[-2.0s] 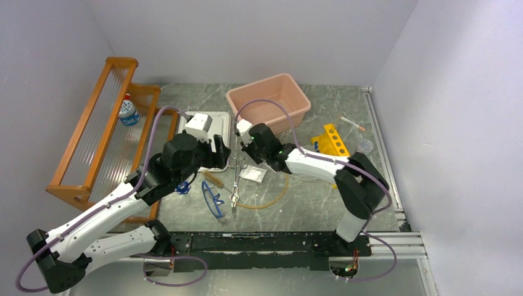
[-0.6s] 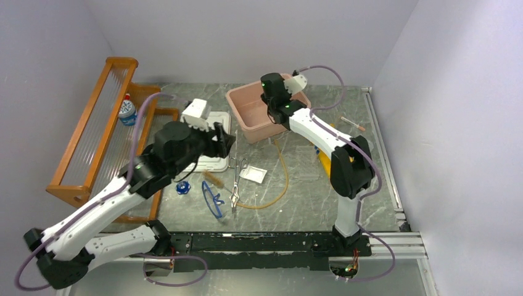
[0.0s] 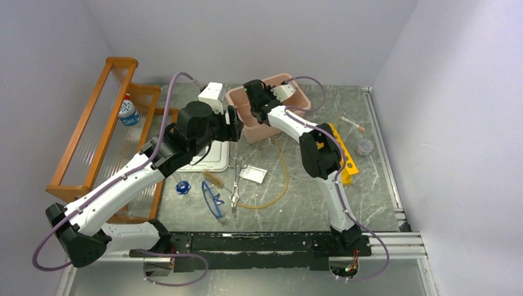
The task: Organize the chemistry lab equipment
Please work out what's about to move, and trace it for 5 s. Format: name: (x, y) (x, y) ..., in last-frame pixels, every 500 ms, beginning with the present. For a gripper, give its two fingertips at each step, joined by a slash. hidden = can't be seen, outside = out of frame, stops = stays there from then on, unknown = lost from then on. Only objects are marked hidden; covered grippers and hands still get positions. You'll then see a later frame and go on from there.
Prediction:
graduated cylinder with blue base: (180, 182) (180, 182) (180, 182) (180, 182) (180, 182) (180, 182) (180, 182) (180, 182) (196, 166) (213, 149) (226, 141)
robot's left gripper: (224, 119)/(243, 123) (220, 117)/(239, 119) (221, 116)/(240, 118) (220, 112)/(238, 112) (212, 116)/(230, 116) (177, 138)/(197, 135) (167, 173)/(182, 167) (170, 175)/(179, 171) (171, 160)/(176, 158) (200, 132)/(205, 131) (215, 128)/(220, 128)
robot's right gripper: (267, 97)/(268, 98) (272, 96)/(273, 97) (267, 95)/(270, 100) (267, 88)/(274, 96) (263, 79)/(275, 85) (239, 119)/(252, 118) (236, 122)/(249, 121) (238, 125)/(250, 123) (237, 125)/(249, 123) (216, 127)/(224, 118) (219, 143)/(223, 131)

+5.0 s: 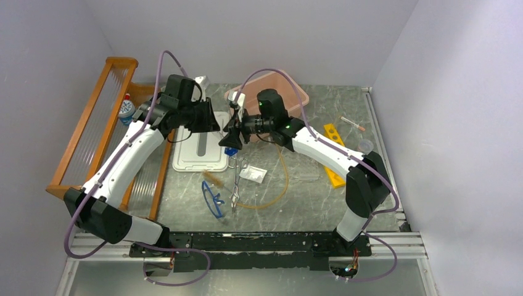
graduated cylinder with blue base: (226, 141) (230, 141) (232, 133) (239, 124) (247, 115) (253, 110) stops
robot's left gripper: (215, 128)/(219, 128) (219, 127)/(223, 127) (207, 106)/(227, 104) (197, 98)/(217, 95) (194, 117)/(213, 114) (192, 129)/(211, 127) (192, 131)/(211, 129) (193, 132)/(212, 130) (199, 132)/(217, 130) (204, 128)/(221, 127) (205, 129)/(221, 128)
robot's right gripper: (219, 143)/(222, 131) (219, 141)/(221, 136) (223, 132)/(225, 129) (242, 81)/(246, 81) (253, 89)/(256, 91) (255, 102)/(257, 105) (256, 101)/(259, 105) (254, 99)/(261, 107) (261, 77)/(272, 84) (283, 131)/(296, 134) (287, 175)/(294, 175)

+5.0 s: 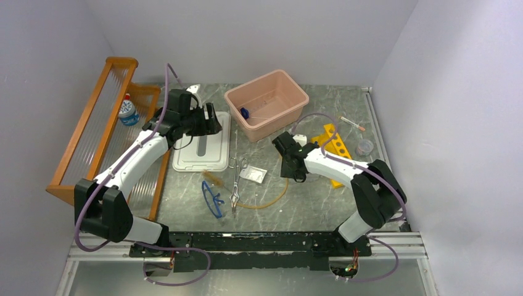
amber rubber tubing: (281, 186) (281, 186) (275, 173) (281, 127) (276, 81) (271, 82) (275, 100) (280, 98) (285, 94) stops
robot's right gripper: (286, 176)/(294, 177) (288, 179)/(288, 179) (291, 152)/(291, 152) (297, 104)/(297, 104) (285, 61)/(285, 61) (274, 75)/(274, 75) (278, 102)/(278, 102) (276, 94)/(284, 96) (280, 86)/(292, 88) (275, 133)/(288, 132) (269, 138)/(276, 136)

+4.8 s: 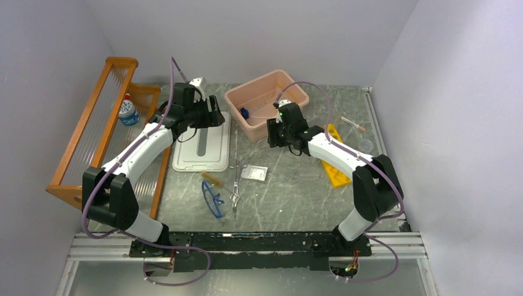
robot's left gripper: (208, 121)/(224, 120) (208, 121)/(224, 120) (208, 121)/(224, 120) (208, 121)/(224, 119) (210, 122)/(225, 120) (212, 125)/(227, 123) (214, 124)/(228, 121) (212, 125)/(227, 122) (210, 138)/(225, 136) (205, 135)/(220, 133) (198, 145)/(213, 144)
robot's right gripper: (269, 141)/(279, 138) (271, 136)/(275, 135) (273, 135)/(274, 134) (267, 132)/(267, 131) (258, 95)/(258, 95) (252, 105)/(253, 105) (252, 116)/(253, 115) (247, 111)/(256, 108) (251, 127)/(261, 125) (238, 175)/(250, 170) (233, 213)/(244, 209)

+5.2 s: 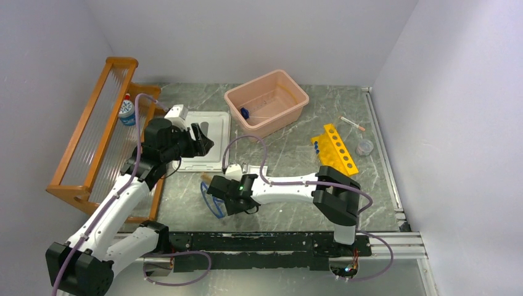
metal crucible tongs: (236, 184) (236, 184) (236, 184) (238, 177) (237, 167) (244, 146) (254, 119) (265, 92) (266, 93) (265, 101) (265, 108)
robot's left gripper: (197, 142)/(212, 142) (197, 144)/(212, 144) (197, 146)/(212, 146) (204, 153)/(220, 153) (226, 168)/(236, 164) (243, 158)/(244, 157) (248, 129)/(248, 129) (271, 89)/(271, 90) (266, 99)/(267, 99) (263, 101)/(263, 101) (261, 103)/(263, 106)
robot's right gripper: (233, 210)/(243, 206) (234, 213)/(243, 210) (241, 211)/(241, 211) (249, 200)/(249, 200) (245, 189)/(245, 189) (240, 182)/(241, 182) (251, 156)/(265, 155) (282, 142)/(297, 144) (297, 145)/(313, 150) stops

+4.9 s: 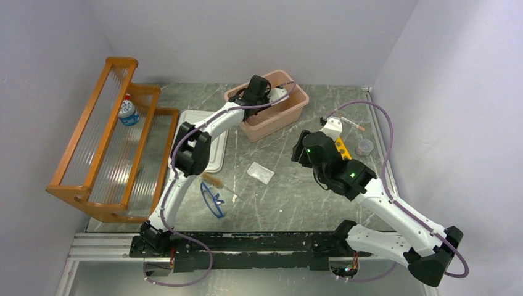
brown test tube brush: (217, 183) (217, 183) (217, 183) (217, 183) (217, 183) (215, 178) (217, 164) (237, 108) (253, 97) (265, 93) (266, 93)
robot's left gripper: (261, 102)/(263, 105) (261, 100)/(263, 104) (245, 71)/(259, 81) (205, 104)/(223, 108) (181, 105)/(201, 105) (181, 106)/(201, 106) (181, 107)/(201, 107) (171, 97)/(192, 97) (188, 122)/(207, 123) (191, 127)/(208, 129) (192, 129)/(209, 131)
robot's right gripper: (295, 147)/(311, 150) (294, 147)/(309, 151) (274, 152)/(291, 151) (234, 182)/(245, 175) (223, 189)/(229, 184) (223, 185)/(224, 184) (226, 177)/(226, 177) (237, 119)/(237, 119) (251, 99)/(251, 99) (260, 94)/(260, 94) (254, 94)/(257, 98)

